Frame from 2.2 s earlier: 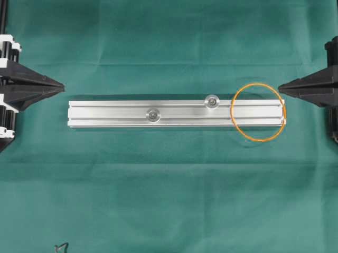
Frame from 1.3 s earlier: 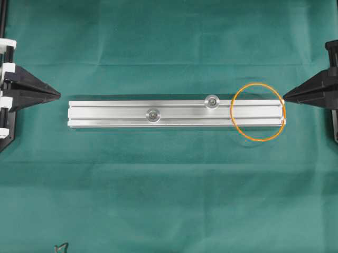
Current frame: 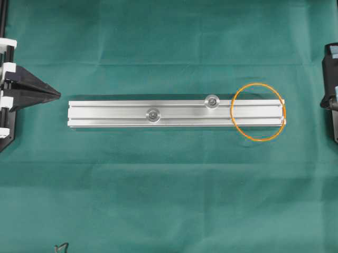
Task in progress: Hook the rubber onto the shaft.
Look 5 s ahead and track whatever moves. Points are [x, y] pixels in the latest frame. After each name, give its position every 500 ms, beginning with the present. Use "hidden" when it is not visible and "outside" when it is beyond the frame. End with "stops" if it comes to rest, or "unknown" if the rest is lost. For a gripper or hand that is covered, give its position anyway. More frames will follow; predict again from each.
robot's right gripper: [332, 101] [333, 101] [332, 101] [332, 101] [331, 101] [308, 102] [282, 104] [276, 104] [276, 104] [276, 108] [267, 126]

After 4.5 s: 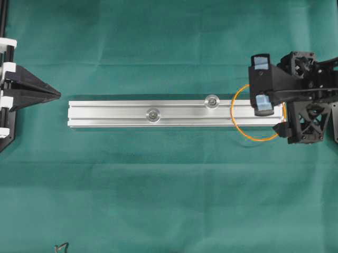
orange rubber ring: [258, 112] [258, 112] [258, 112] [258, 112] [258, 112] [258, 112] [258, 113] [257, 112] [256, 107] [260, 95] [260, 96]
robot's right gripper: [276, 108] [267, 126] [264, 134] [261, 141] [263, 142] [263, 142] [263, 141] [263, 140] [267, 129] [276, 119] [276, 119]

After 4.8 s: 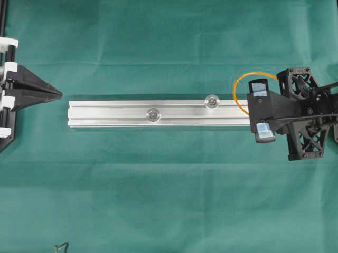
orange rubber ring: [260, 96] [260, 96] [246, 96] [232, 96] [218, 96] [215, 101] [214, 103] [214, 104] [213, 108] [213, 118] [216, 125]
robot's right gripper: [276, 119] [276, 119] [260, 119] [234, 120] [229, 121] [224, 124] [224, 126] [224, 126] [224, 130] [223, 141] [226, 150]

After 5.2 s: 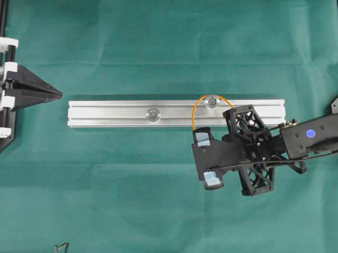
orange rubber ring: [217, 127] [219, 130] [219, 130] [218, 130] [216, 129] [213, 128] [211, 127] [201, 122] [192, 116] [185, 112] [181, 110]
robot's right gripper: [227, 154] [230, 164] [230, 165] [229, 165] [225, 167] [225, 166] [202, 159] [179, 149] [166, 139] [156, 128] [142, 126]

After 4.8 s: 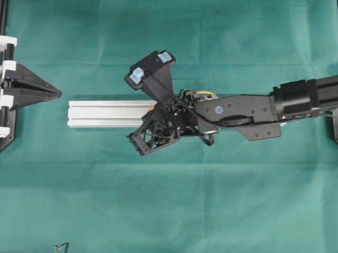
robot's right gripper: [147, 125] [140, 125] [139, 125] [138, 124] [139, 125] [140, 125] [149, 127] [159, 126] [166, 125] stops

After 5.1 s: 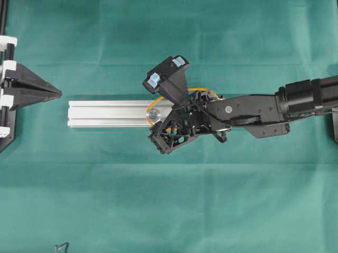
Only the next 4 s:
robot's right gripper: [168, 124] [167, 123] [168, 117] [180, 107] [180, 107] [181, 106] [190, 104] [217, 99] [236, 94]

